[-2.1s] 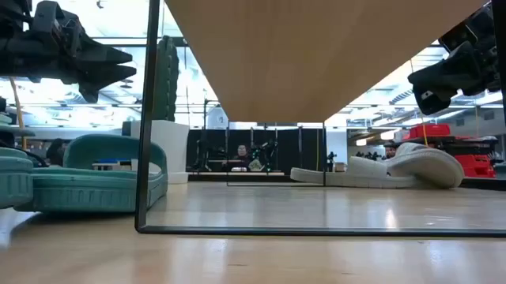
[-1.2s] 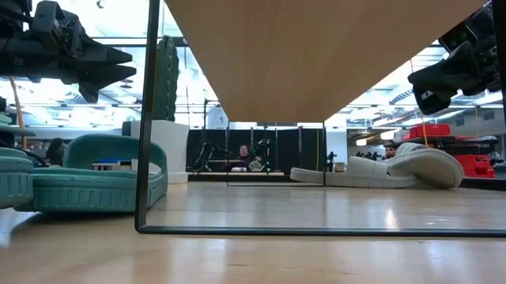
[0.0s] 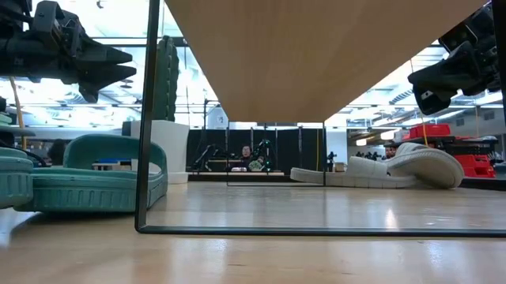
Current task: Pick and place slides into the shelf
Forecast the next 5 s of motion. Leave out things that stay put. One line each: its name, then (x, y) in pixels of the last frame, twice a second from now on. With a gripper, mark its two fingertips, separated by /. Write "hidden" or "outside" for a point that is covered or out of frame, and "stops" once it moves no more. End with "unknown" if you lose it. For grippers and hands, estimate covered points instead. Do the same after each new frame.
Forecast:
robot's left gripper: (136, 72)/(132, 59) (136, 72)/(132, 59) (136, 71)/(132, 59) (136, 72)/(132, 59) (136, 72)/(133, 56) (136, 66)/(132, 46) (135, 59)/(131, 38) (135, 59)/(132, 38) (135, 59)/(132, 38) (136, 59)/(132, 38) (133, 27)/(127, 5)
robot's right gripper: (409, 72)/(407, 73) (409, 72)/(407, 73) (409, 72)/(407, 73) (405, 76)/(404, 76) (405, 76)/(404, 77) (402, 32)/(401, 34) (391, 23)/(391, 24) (401, 28)/(405, 37) (411, 28)/(426, 37) (395, 32)/(409, 40) (390, 40)/(402, 48)

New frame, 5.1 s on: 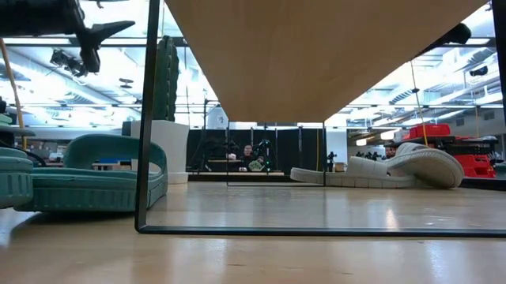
white slide sandal: (423, 165) (423, 165) (423, 165) (423, 165) (423, 165) (423, 165) (423, 165) (423, 166) (423, 166) (421, 166) (413, 157)
robot's left gripper: (135, 21)/outside (154, 13)/outside (163, 13)/outside (165, 18)/outside (166, 21)/outside stops
robot's right gripper: (391, 48)/(404, 55) (396, 75)/(410, 80) (403, 102)/(413, 104) (423, 114)/(429, 114) (435, 121)/(434, 118) (436, 124)/(432, 120) (433, 136)/(430, 129) (450, 156)/(451, 145) (436, 156)/(442, 146) (433, 154)/(436, 151) (432, 145)/(432, 145)

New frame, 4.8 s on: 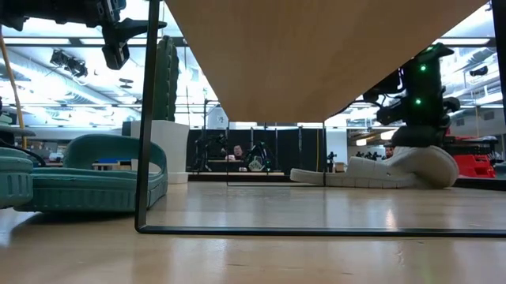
white slide sandal: (418, 165) (406, 146) (378, 109) (353, 71) hidden hidden hidden (244, 65) hidden hidden (247, 90)
robot's right gripper: (434, 153)/(434, 152) (425, 128)/(426, 127) (396, 91)/(397, 91) (362, 56)/(362, 56) (334, 47)/(334, 47) (308, 33)/(308, 33) (290, 42)/(290, 42) (294, 54)/(294, 53) (299, 57)/(299, 56) (296, 56)/(296, 56) (296, 77)/(296, 76)

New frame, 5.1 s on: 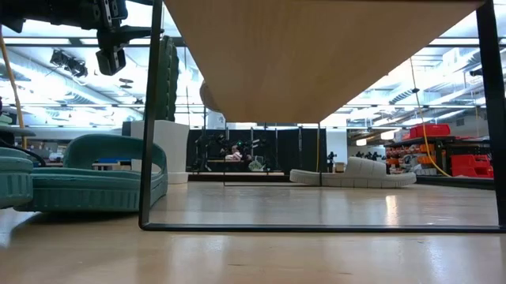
wooden shelf with black metal frame: (306, 85) (309, 88) (311, 90) stops
robot's right gripper: (295, 75)/(295, 75) (294, 75)/(294, 75) (303, 88)/(302, 88) (309, 95)/(306, 92) (311, 93)/(306, 88) (317, 95)/(311, 87) (319, 76)/(312, 69) (323, 57)/(315, 54) (317, 46)/(308, 51) (299, 79)/(291, 81) (288, 86)/(284, 85)

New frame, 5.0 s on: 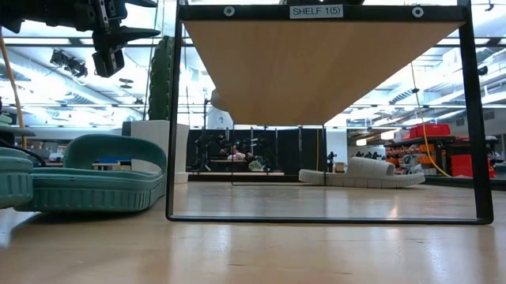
robot's right gripper: (288, 86)/(284, 85) (288, 87)/(285, 86) (288, 88)/(286, 86) (284, 85)/(282, 83) (284, 86)/(282, 84) (284, 86)/(282, 84) (287, 85)/(282, 83) (278, 51)/(274, 51) (297, 15)/(295, 19) (326, 47)/(330, 47) (335, 59)/(343, 58)

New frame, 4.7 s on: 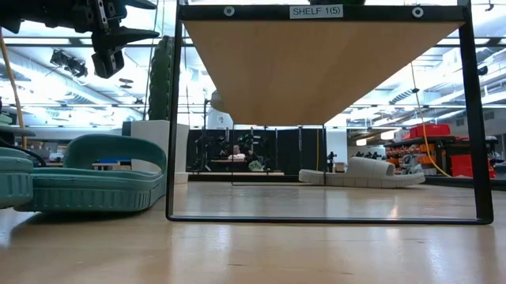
robot's right gripper: (329, 53)/(334, 52) (340, 68)/(347, 66) (357, 97)/(363, 94) (387, 109)/(399, 107) (401, 120)/(417, 122) (405, 129)/(422, 132) (405, 130)/(423, 133) (410, 135)/(429, 138) (393, 144)/(410, 151) (386, 145)/(401, 153) (385, 145)/(399, 154)

